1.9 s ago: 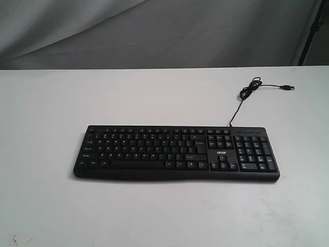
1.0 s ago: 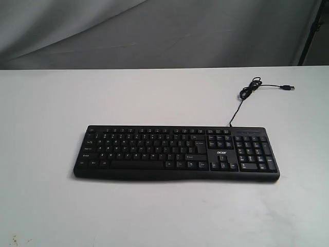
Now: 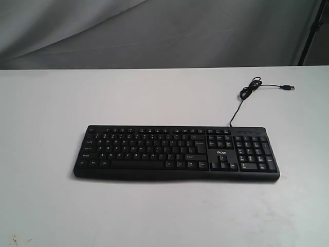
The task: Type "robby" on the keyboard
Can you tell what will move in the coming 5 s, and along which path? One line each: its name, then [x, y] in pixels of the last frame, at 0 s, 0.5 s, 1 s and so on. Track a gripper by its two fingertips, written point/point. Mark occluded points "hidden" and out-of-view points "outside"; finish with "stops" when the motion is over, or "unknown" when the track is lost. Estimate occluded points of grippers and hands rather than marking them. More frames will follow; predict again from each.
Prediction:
robot's right gripper: outside outside [215, 36]/[215, 36] [122, 109]/[122, 109] [110, 132]/[110, 132] [107, 134]/[107, 134] [119, 136]/[119, 136] [118, 135]/[118, 135] [118, 137]/[118, 137] [118, 137]/[118, 137] [119, 140]/[119, 140]

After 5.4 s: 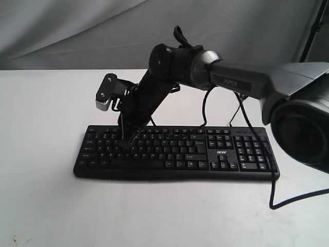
robot's right gripper: [118, 132]/[118, 132] [141, 129]/[141, 129] [161, 129]/[161, 129] [160, 136]/[160, 136] [160, 137]/[160, 137] [159, 139]/[159, 139] [158, 142]/[158, 142] [144, 143]/[144, 143] [127, 148]/[127, 148] [129, 150]/[129, 150] [130, 151]/[130, 151]

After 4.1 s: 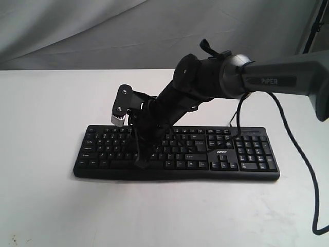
robot's right gripper: [127, 148]/[127, 148] [130, 149]/[130, 149] [131, 151]/[131, 151] [131, 151]/[131, 151] [132, 153]/[132, 153] [131, 149]/[131, 149] [132, 153]/[132, 153] [136, 139]/[136, 139] [134, 132]/[134, 132] [136, 138]/[136, 138] [136, 137]/[136, 137]

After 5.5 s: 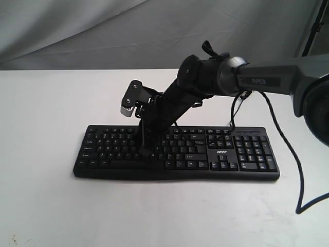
robot's right gripper: [136, 139]/[136, 139] [133, 129]/[133, 129] [136, 77]/[136, 77] [150, 2]/[150, 2] outside outside outside outside outside outside outside

